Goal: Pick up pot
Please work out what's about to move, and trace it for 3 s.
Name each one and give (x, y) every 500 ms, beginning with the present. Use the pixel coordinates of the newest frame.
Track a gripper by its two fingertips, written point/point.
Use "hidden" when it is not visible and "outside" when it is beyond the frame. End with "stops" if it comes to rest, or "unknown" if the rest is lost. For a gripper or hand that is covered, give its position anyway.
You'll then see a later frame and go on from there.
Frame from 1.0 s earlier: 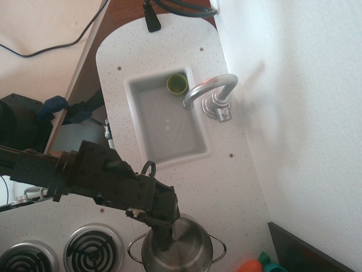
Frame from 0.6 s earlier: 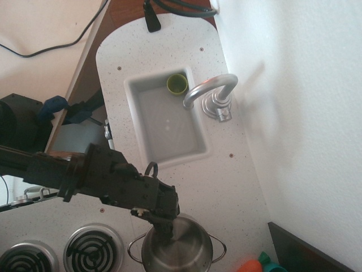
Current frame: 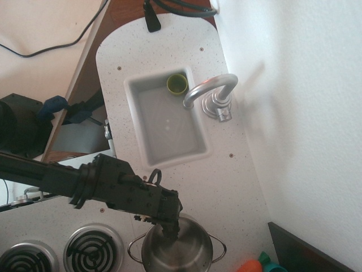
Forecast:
steel pot: (177, 247) (177, 247) (177, 246) (178, 245) (169, 249) (161, 251) (156, 246)
black robot gripper: (173, 239)/(178, 215) (174, 239)/(178, 217) (173, 241)/(176, 226) (172, 242)/(174, 235) (161, 246)/(164, 240) (152, 248)/(156, 243) (147, 243)/(150, 238)

